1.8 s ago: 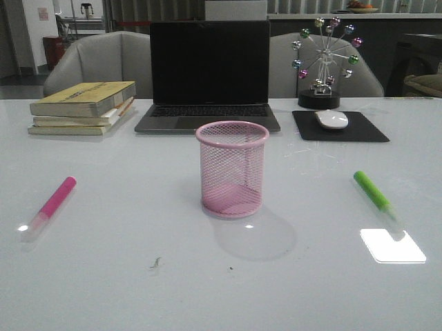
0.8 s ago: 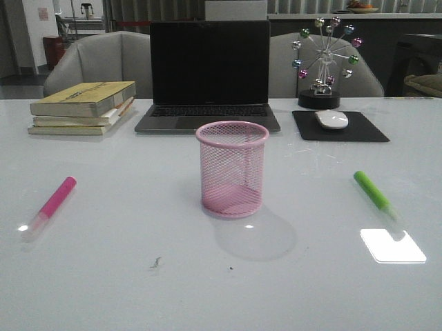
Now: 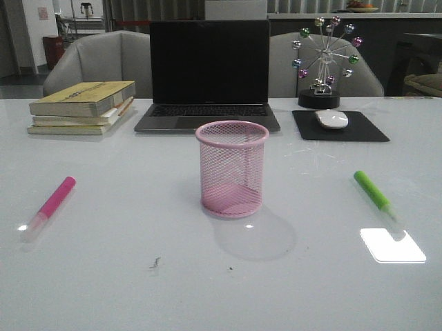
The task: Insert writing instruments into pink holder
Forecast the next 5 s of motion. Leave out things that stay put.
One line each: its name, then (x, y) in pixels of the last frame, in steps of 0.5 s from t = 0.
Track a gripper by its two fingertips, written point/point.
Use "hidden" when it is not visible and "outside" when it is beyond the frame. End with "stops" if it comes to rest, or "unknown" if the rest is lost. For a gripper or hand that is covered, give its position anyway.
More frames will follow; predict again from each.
green pen: (378, 201) (378, 201) (378, 201) (378, 201) (378, 201) (378, 201) (378, 201) (383, 199) (390, 198) (388, 164) (330, 68)
robot's right gripper: outside outside outside outside outside (380, 111)/(416, 113) (366, 177)/(399, 179) (364, 189)/(394, 190) (365, 197)/(394, 199) (364, 178)/(383, 179) (330, 48)/(348, 49)

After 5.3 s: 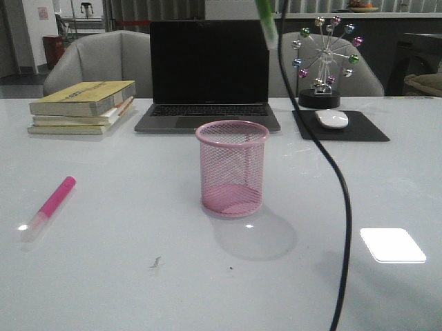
green pen: (262, 6) (248, 67) (234, 128) (229, 154) stops
pink pen: (50, 208) (50, 208) (50, 208) (50, 208) (50, 208) (50, 208) (50, 208) (50, 208) (50, 208) (77, 210) (66, 210)
robot's left gripper: outside outside outside outside outside outside outside (36, 133)/(68, 129) (60, 186)/(90, 183) (77, 201)/(104, 199) (84, 202)/(98, 201)
robot's right gripper: outside (200, 67)/(219, 65) (198, 69)/(223, 67) outside outside outside outside outside outside outside outside

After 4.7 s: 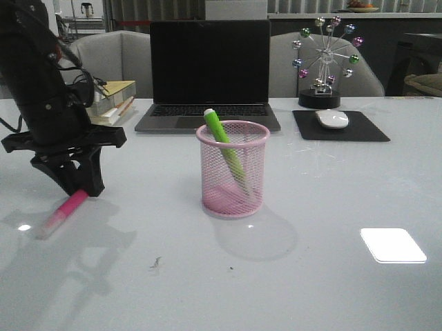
pink pen: (66, 210) (66, 210) (111, 92) (154, 87) (197, 84) (234, 94) (240, 159) stops
robot's left gripper: (83, 202)/(98, 201) (86, 197)/(100, 197) (122, 73)/(135, 72) outside (234, 15)/(249, 15) (242, 54)/(258, 54) (233, 29)/(265, 30) outside outside outside outside

